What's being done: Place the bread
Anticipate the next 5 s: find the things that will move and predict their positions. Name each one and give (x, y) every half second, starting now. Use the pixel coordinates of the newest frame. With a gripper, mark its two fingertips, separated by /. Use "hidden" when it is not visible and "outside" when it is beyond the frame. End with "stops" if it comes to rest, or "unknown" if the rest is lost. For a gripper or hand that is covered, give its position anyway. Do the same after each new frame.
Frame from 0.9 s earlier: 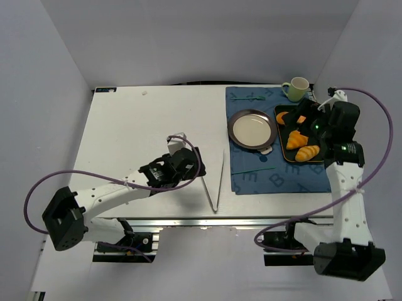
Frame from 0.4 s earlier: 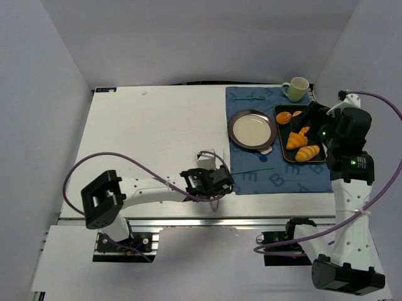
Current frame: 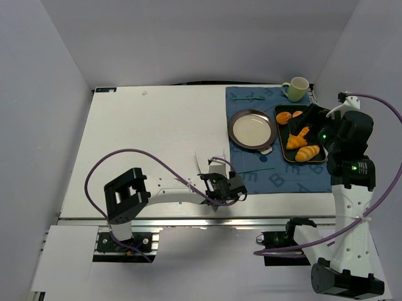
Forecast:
metal tongs: (212, 181) (212, 181) (212, 181) (212, 180) (212, 180) hidden hidden (263, 132) (264, 129) (266, 124) (265, 128)
robot's left gripper: (207, 191)/(228, 190) (202, 191)/(224, 189) (198, 189)/(219, 186) (201, 189)/(220, 187) (200, 187)/(213, 187) (213, 155)/(227, 156) (252, 140)/(264, 145) (256, 138)/(266, 143) (263, 130)/(273, 137) (259, 124)/(269, 130) (260, 128)/(270, 134)
robot's right gripper: (289, 120)/(309, 126) (287, 121)/(307, 126) (286, 121)/(306, 126) (286, 121)/(306, 126) (290, 116)/(310, 121) (332, 79)/(359, 87) (370, 66)/(399, 81) (360, 75)/(388, 90) (345, 79)/(371, 92) (339, 80)/(365, 93) (337, 81)/(362, 93)

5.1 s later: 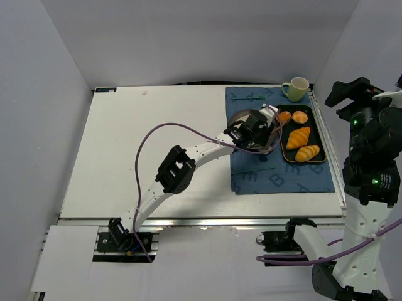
metal tongs: (265, 130) (265, 130) (265, 130) (271, 129) (250, 136) (241, 139) (239, 141) (239, 140) (206, 137) (207, 151) (209, 166)
round glazed bun: (284, 118) (285, 118) (286, 118) (292, 115) (266, 121) (252, 125) (249, 128) stops
robot's left gripper: (259, 132)/(268, 137) (259, 133)/(266, 138) (260, 135)/(266, 138) (268, 130)/(274, 133) (240, 132)/(247, 135) (232, 146)/(238, 148) (230, 145)/(239, 149) (229, 143)/(240, 148) (198, 145)/(210, 145) (204, 176)/(215, 175) (203, 186)/(215, 185)
robot's right gripper: (336, 81)/(362, 93) (336, 81)/(361, 93) (335, 81)/(360, 93) (337, 81)/(362, 93) (331, 95)/(357, 103) (324, 98)/(350, 105) (324, 99)/(349, 106) (324, 100)/(349, 106) (319, 103)/(343, 109) stops

